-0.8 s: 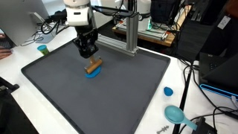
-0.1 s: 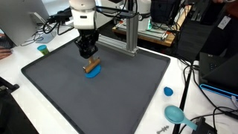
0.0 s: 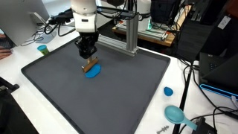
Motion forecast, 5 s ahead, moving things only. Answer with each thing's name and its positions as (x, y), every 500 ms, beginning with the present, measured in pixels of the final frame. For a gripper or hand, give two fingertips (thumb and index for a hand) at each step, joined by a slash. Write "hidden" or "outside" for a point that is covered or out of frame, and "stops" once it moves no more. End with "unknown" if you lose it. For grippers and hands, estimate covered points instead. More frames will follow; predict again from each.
wooden roller: (90, 64) (85, 61) (90, 63) (95, 64) (96, 63) (97, 63) (97, 63) (94, 63) (87, 62) (84, 56) (92, 45)
human hand: (10, 50)/(12, 53) (10, 50)/(12, 53) (10, 50)/(12, 53) (6, 45)/(8, 45) (3, 40)/(5, 39) stops
gripper: (86, 54)/(92, 49) (78, 49)/(85, 46) (83, 47)/(89, 43) (89, 50)/(92, 46) (90, 50)/(93, 46) (91, 50)/(95, 45) (92, 51)/(96, 47) (87, 50)/(91, 46) (83, 51)/(88, 46) (73, 40)/(80, 36) (82, 20)/(89, 16)

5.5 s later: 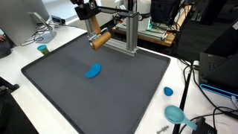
wooden roller: (99, 35) (98, 33) (101, 26) (103, 27) (105, 27) (106, 26) (106, 26) (110, 23) (117, 21) (118, 22) (120, 23)
gripper: (87, 15)/(94, 11) (86, 12)/(95, 9) (90, 6)/(99, 3) (92, 9)/(101, 6) (94, 6)/(102, 5) (95, 5)/(103, 5) (95, 8)/(101, 8) (101, 5)/(107, 5) (111, 2)/(118, 2) (113, 2)/(119, 4) (114, 4)/(120, 5)

